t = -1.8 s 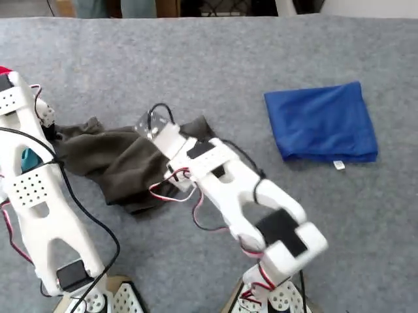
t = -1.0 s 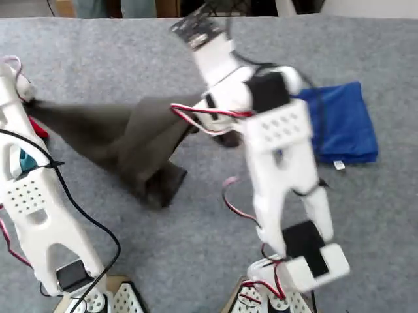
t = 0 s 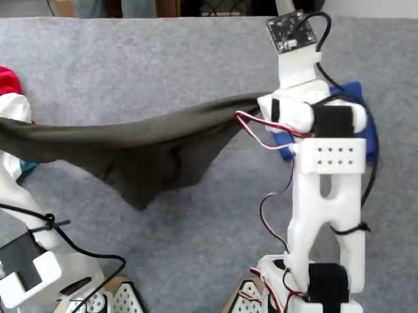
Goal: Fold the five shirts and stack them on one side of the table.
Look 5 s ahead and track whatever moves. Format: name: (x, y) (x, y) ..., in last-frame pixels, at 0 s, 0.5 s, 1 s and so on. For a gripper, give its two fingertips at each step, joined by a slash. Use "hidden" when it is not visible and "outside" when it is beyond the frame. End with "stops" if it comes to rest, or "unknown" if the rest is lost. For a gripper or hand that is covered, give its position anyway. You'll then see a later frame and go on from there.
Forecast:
dark olive T-shirt: (131, 146) (137, 148) (143, 149) (147, 150) (148, 151) (149, 151) (92, 117) (97, 125) (123, 153) (153, 153) (162, 166)
left gripper: outside outside outside (45, 139)/(40, 145) (47, 137)/(42, 142) (50, 134)/(44, 140) (30, 43)/(25, 48) (78, 65)/(73, 68) (167, 114)/(162, 116) (212, 117)/(207, 119) (236, 177)/(231, 177)
right gripper: (268, 101)/(264, 106) (241, 130)/(235, 137) (215, 160)/(207, 168) (202, 180)/(193, 189) (210, 185)/(201, 196) (218, 190)/(209, 203) (231, 161)/(220, 172) (257, 156)/(245, 165) (300, 156)/(287, 160) (312, 163)/(296, 164) (351, 171)/(337, 168)

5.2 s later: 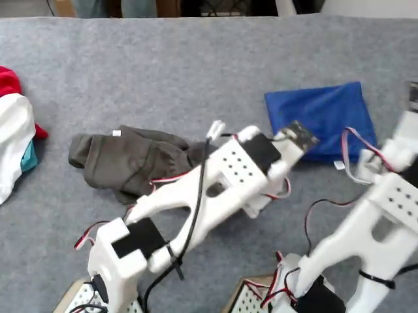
dark olive T-shirt: (163, 175) (165, 177) (168, 177) (168, 177) (168, 177) (168, 177) (168, 177) (168, 177) (168, 177) (175, 171) (216, 140)
left gripper: (247, 210)/(242, 209) (237, 210)/(225, 199) (173, 154)/(156, 157) (85, 145)/(73, 160) (87, 149)/(82, 165) (87, 149)/(82, 166) (87, 149)/(82, 166) (87, 149)/(82, 166) (84, 148)/(80, 165) (77, 144)/(73, 158) (81, 127)/(75, 137)
right gripper: (372, 173)/(359, 170) (369, 184)/(355, 179) (307, 166)/(291, 165) (264, 162)/(247, 164) (258, 168)/(241, 171) (260, 170)/(242, 172) (259, 169)/(244, 171) (258, 169)/(249, 171) (254, 169)/(247, 170) (245, 152)/(238, 153) (285, 83)/(279, 85)

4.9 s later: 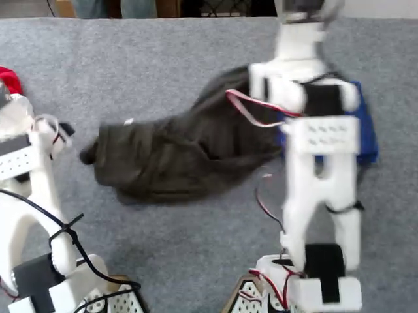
dark olive T-shirt: (202, 143) (271, 127) (242, 111) (219, 125) (203, 147) (187, 170) stops
left gripper: (73, 132)/(67, 142) (113, 108)/(107, 116) outside outside outside (150, 170)/(131, 171) (145, 186)/(127, 188) (143, 199)/(125, 202) (149, 199)/(131, 203) stops
right gripper: (266, 91)/(260, 94) (360, 49)/(354, 50) (281, 19)/(274, 22) (259, 49)/(253, 52) (264, 94)/(258, 96) (268, 138)/(263, 140) stops

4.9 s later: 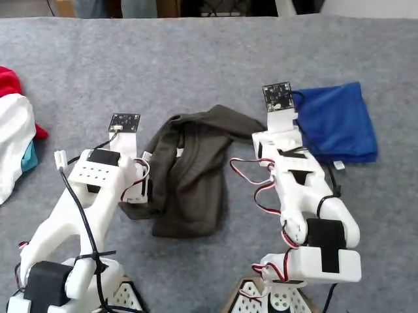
dark olive T-shirt: (187, 170) (187, 170) (187, 170) (187, 170) (187, 170) (188, 169) (193, 154) (208, 114) (200, 132) (193, 150) (170, 108)
left gripper: (149, 201)/(129, 203) (149, 194)/(127, 196) (149, 192)/(125, 193) (141, 197)/(125, 197) (134, 200)/(125, 198) (131, 194)/(126, 193) (106, 163)/(100, 164) (11, 110)/(5, 112) (8, 120)/(2, 122) (5, 130)/(0, 133) (25, 57)/(18, 58)
right gripper: (269, 140)/(264, 141) (269, 140)/(264, 141) (269, 140)/(264, 141) (269, 140)/(264, 141) (269, 140)/(264, 141) (271, 133)/(266, 135) (297, 88)/(290, 89) (365, 5)/(354, 6) (360, 3)/(350, 4) (356, 1)/(346, 3) (278, 6)/(272, 8)

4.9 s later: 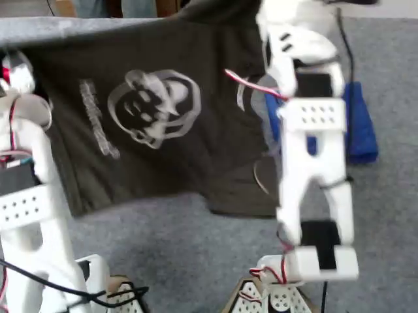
dark olive T-shirt: (170, 108) (170, 110) (171, 124) (173, 141) (173, 144) (173, 145) (172, 145) (171, 146) stops
left gripper: (20, 55)/(13, 56) (39, 62)/(33, 63) (59, 84)/(54, 85) (73, 141)/(67, 142) (82, 165)/(77, 167) (80, 176)/(75, 178) (79, 184)/(73, 185) (82, 186)/(76, 187) (74, 186)/(65, 188) (56, 188)/(42, 191) (82, 189)/(69, 194)
right gripper: (281, 4)/(274, 5) (271, 12)/(265, 14) (252, 35)/(246, 38) (234, 72)/(229, 74) (238, 114)/(233, 116) (253, 152)/(248, 155) (263, 169)/(257, 172) (265, 174)/(258, 178) (268, 175)/(259, 181) (259, 166)/(249, 171) (218, 165)/(210, 169)

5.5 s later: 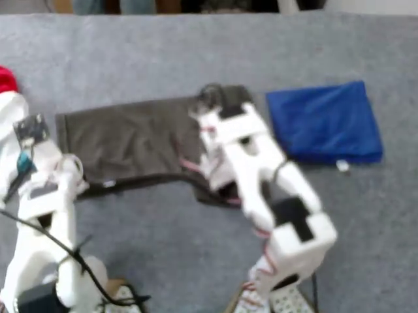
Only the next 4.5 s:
left gripper: (82, 189)/(69, 194) (82, 189)/(69, 194) (82, 189)/(69, 194) (82, 185)/(69, 190) (81, 147)/(67, 153) (80, 128)/(66, 135) (77, 128)/(65, 134) (77, 124)/(68, 128) (79, 118)/(73, 121) (77, 117)/(72, 120)
right gripper: (227, 188)/(219, 192) (221, 177)/(213, 181) (210, 187)/(203, 191) (203, 190)/(196, 194) (228, 142)/(219, 146) (247, 112)/(235, 116) (255, 104)/(242, 106) (251, 99)/(240, 101) (238, 98)/(232, 100) (223, 106)/(218, 108)

